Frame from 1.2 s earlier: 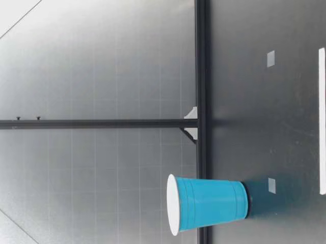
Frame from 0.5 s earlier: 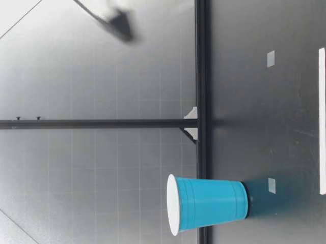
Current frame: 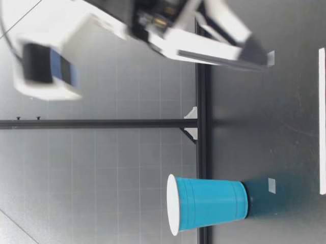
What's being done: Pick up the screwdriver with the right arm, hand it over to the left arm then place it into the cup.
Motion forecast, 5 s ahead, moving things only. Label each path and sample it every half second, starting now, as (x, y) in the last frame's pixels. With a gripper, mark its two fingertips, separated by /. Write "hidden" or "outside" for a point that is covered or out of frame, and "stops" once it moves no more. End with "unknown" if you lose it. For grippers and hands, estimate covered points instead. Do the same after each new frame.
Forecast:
yellow-handled screwdriver: hidden hidden hidden hidden hidden hidden (171, 86) (139, 97) (120, 119) (101, 141) (89, 154)
right gripper: (267, 63)/(262, 69) outside outside outside outside outside (180, 86)/(183, 85) (150, 97)/(152, 95) (131, 120)/(134, 117) (112, 143)/(115, 140) (100, 157)/(103, 153)
left gripper: outside outside outside outside outside outside outside (78, 196)/(85, 187) (66, 178)/(71, 172) (53, 161)/(58, 158) (46, 150)/(50, 149)

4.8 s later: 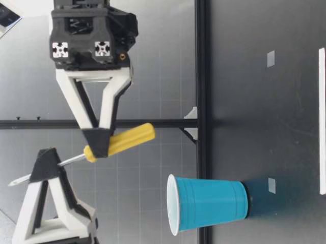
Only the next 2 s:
yellow-handled screwdriver: (90, 155) (88, 154) (103, 172) (117, 194) (128, 212)
right gripper: (100, 157)/(104, 153) (98, 157)/(102, 152) (83, 155)/(96, 148) (51, 122)/(68, 121) (25, 96)/(46, 99)
left gripper: (46, 150)/(50, 149) (45, 150)/(50, 150) (61, 163)/(65, 163) (83, 186)/(86, 186) (101, 204)/(103, 204)

